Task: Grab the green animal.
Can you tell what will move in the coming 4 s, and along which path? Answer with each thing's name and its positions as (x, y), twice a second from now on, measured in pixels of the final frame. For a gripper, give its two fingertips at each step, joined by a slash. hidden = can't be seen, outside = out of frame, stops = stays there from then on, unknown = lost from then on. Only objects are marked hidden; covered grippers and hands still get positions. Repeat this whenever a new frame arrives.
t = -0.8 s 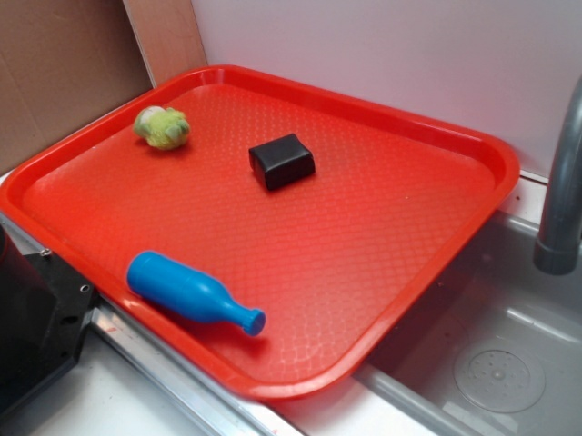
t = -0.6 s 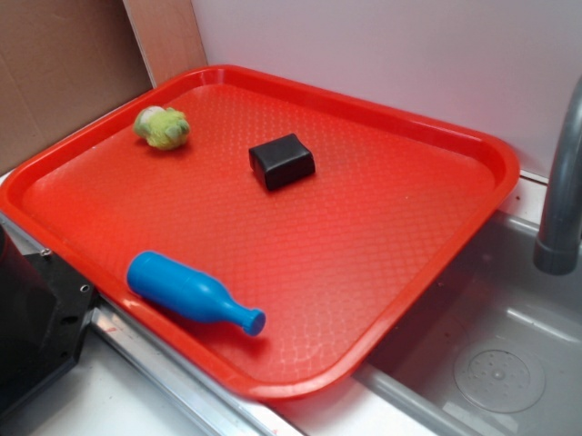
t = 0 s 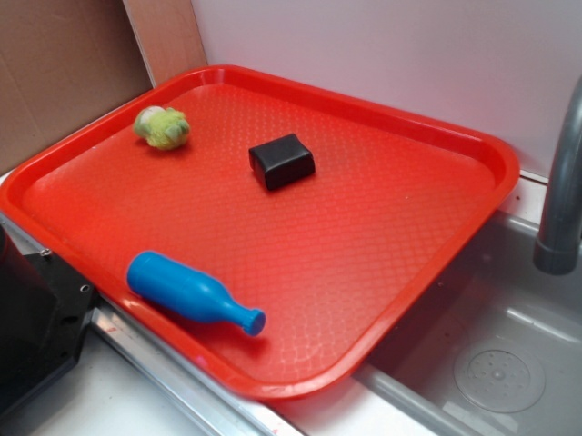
green plush animal: (162, 127) (162, 127) (162, 127) (162, 127) (167, 126) (176, 119) (175, 87) (154, 66) (141, 54)
robot's right gripper: outside (59, 22)/outside (103, 79)/(161, 41) (127, 120)/(174, 84) (133, 148)/(177, 117) (151, 146)/(181, 124) (165, 114)/(204, 97) (170, 89)/(217, 82) (151, 78)/(194, 79)

